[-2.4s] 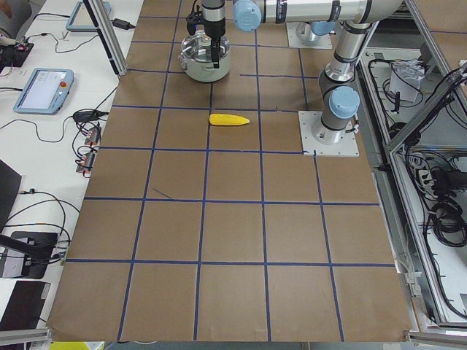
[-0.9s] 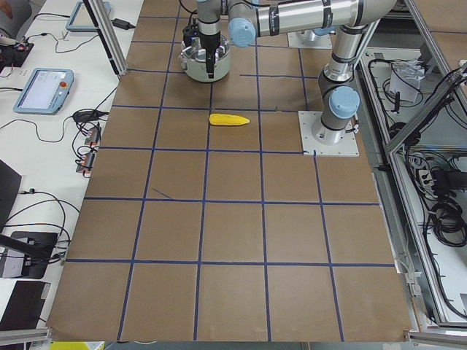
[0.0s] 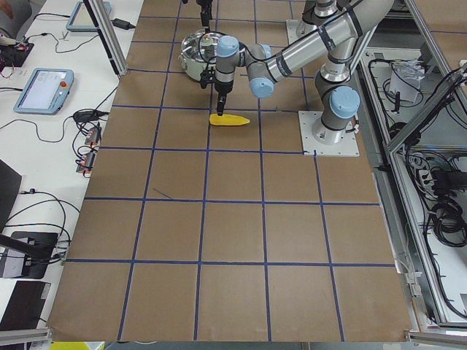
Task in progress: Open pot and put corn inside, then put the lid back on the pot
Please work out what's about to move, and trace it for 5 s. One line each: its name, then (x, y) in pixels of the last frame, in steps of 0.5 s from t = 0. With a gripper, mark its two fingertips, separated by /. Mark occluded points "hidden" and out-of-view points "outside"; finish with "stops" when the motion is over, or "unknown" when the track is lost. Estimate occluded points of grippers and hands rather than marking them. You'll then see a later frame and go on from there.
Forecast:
yellow corn cob: (228, 120) (228, 120) (228, 120) (228, 120) (228, 120) (229, 117) (230, 107) (228, 84) (225, 58) (216, 45) (204, 41)
glass pot lid: (205, 46) (205, 45) (204, 45) (203, 44) (198, 24) (194, 9) (192, 3) (194, 3) (196, 6) hidden hidden
robot's left gripper: (220, 116)/(223, 102) (223, 124)/(226, 111) (221, 126)/(224, 113) (221, 128)/(223, 115) (221, 126)/(222, 115) (221, 124)/(222, 117) (223, 112)/(223, 109) (223, 79)/(223, 76) (219, 55)/(218, 53) (209, 42)/(209, 40) (194, 40)/(193, 38)
robot's right gripper: (209, 34)/(211, 22) (206, 43)/(208, 33) (206, 46)/(208, 37) (203, 43)/(204, 37) (198, 24)/(200, 18) (190, 1)/outside outside (194, 4)/outside stops

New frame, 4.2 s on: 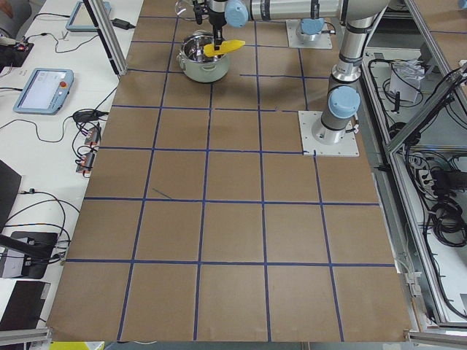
yellow corn cob: (223, 47) (211, 43) (199, 39) (199, 48) (203, 56) stops
glass pot lid: (197, 7) hidden hidden hidden hidden hidden hidden (203, 26) (202, 32) (200, 39) (200, 42)
robot's left gripper: (215, 49)/(215, 47) (203, 40)/(202, 38) (191, 41)/(190, 39) (191, 45)/(190, 38) (190, 51)/(191, 39) (184, 64)/(190, 52) (200, 84)/(203, 69) (210, 87)/(212, 72) (212, 85)/(214, 70) (213, 86)/(214, 71) (220, 73)/(222, 59)
robot's right gripper: (195, 6)/(195, 0) (195, 6)/(195, 0) (195, 6)/(195, 0) (195, 6)/(195, 1) (194, 2)/outside outside (196, 4)/outside (204, 21)/(204, 15) (203, 36)/(203, 30) (201, 40)/(201, 34) (202, 42)/(202, 36)

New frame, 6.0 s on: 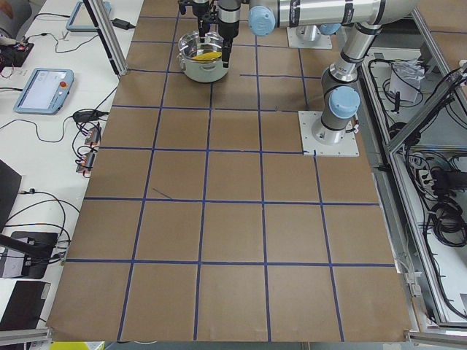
robot's right gripper: (204, 43)/(203, 38) (204, 44)/(204, 38) (205, 44)/(204, 38) (205, 43)/(204, 37) (205, 44)/(204, 38) (204, 45)/(204, 37) (202, 43)/(201, 34) (194, 47)/(194, 39) (194, 48)/(194, 39) (194, 33)/(193, 24) outside

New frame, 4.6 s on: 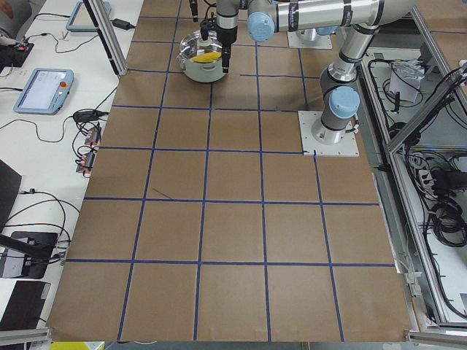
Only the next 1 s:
robot's right gripper: (196, 25)/(195, 16) outside outside

